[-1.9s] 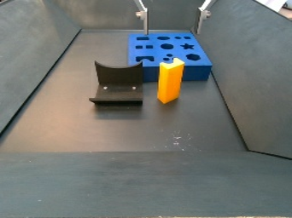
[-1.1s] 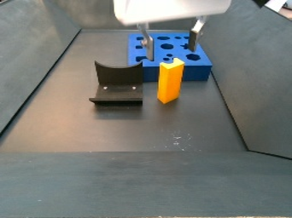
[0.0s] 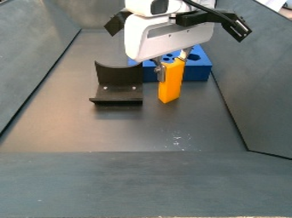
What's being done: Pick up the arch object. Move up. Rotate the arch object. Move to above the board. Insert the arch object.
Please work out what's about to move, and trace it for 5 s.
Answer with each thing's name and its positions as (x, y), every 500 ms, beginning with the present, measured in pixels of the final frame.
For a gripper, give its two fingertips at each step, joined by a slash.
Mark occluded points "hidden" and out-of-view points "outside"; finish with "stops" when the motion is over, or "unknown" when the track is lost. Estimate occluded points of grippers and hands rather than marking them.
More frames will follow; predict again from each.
orange arch block: (171, 80) (170, 80) (169, 81) (170, 68) (181, 51) (198, 31) (204, 12) (206, 6) stops
gripper: (162, 80)/(178, 74) (165, 79)/(177, 74) (162, 80)/(174, 75) (162, 69)/(174, 65) (172, 50)/(185, 46) (190, 30)/(202, 26) (199, 4)/(212, 2) (199, 0)/outside outside/(217, 0) stops

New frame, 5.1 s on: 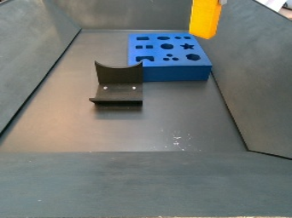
orange arch block: (206, 8) (207, 8) (206, 8) (206, 8) (205, 7) (205, 7) (205, 7) (206, 6) (205, 16) (203, 28) (200, 45)
gripper: outside/(217, 2) outside/(215, 2) outside/(212, 2) outside/(209, 2) outside/(206, 2) outside/(202, 1) outside/(200, 1) outside (217, 3)/(198, 3) (212, 24)/(194, 25) (207, 42)/(191, 42)

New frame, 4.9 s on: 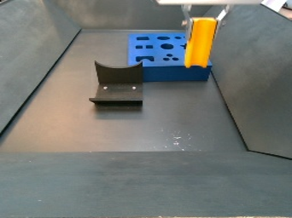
orange arch block: (200, 42) (197, 58) (191, 74) stops
gripper: (208, 39)/(192, 39) (204, 53)/(189, 53) (207, 64)/(180, 65) (212, 54)/(178, 54) (215, 43)/(181, 45) (211, 41)/(184, 48) (206, 39)/(189, 50) (201, 38)/(196, 52) (195, 38)/(203, 52) (189, 38)/(209, 52) (185, 39)/(214, 51)

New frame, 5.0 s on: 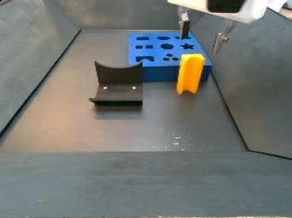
orange arch block: (191, 74) (191, 74) (191, 74) (191, 74) (191, 74) (193, 74) (191, 70) (186, 58) (183, 38) (182, 18) (183, 4)
gripper: (185, 39)/(214, 51) (182, 40)/(217, 49) (180, 43)/(217, 46) (181, 45)/(216, 46) (179, 58)/(213, 58) (178, 69)/(210, 70) (183, 69)/(198, 70) (177, 55)/(193, 56) (173, 36)/(190, 36) (171, 15)/(190, 14) outside

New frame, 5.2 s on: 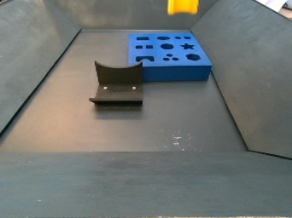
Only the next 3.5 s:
orange arch block: (184, 0) hidden hidden hidden hidden (158, 0) (151, 18) (142, 36)
gripper: outside outside outside outside outside outside (143, 16)/(157, 16) (133, 38)/(147, 37)

